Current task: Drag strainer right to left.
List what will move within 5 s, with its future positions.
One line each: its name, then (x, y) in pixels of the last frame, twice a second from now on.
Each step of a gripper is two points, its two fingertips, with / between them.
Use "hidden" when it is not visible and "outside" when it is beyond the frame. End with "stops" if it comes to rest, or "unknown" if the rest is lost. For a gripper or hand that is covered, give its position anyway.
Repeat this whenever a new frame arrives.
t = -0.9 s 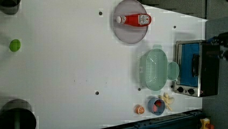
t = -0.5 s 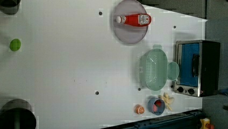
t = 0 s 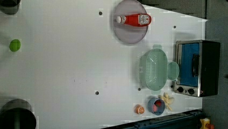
green strainer: (154, 69) (154, 69) (154, 69) (154, 69) (151, 69) (143, 66) (131, 71) (121, 71) (113, 71) (103, 71) (91, 74)
black robot gripper: outside (160, 68)/(167, 82) (152, 60)/(156, 74) (147, 60)/(147, 75) (144, 60)/(144, 76) (135, 59)/(137, 74) (122, 63)/(124, 78) (111, 62)/(114, 78) (101, 60)/(103, 77) (89, 60)/(92, 78) (76, 62)/(78, 81)

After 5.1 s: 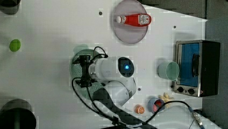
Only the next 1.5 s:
black robot gripper: (72, 63)/(75, 81) (70, 64)/(74, 82) (95, 55)/(100, 73) (144, 39)/(152, 58)

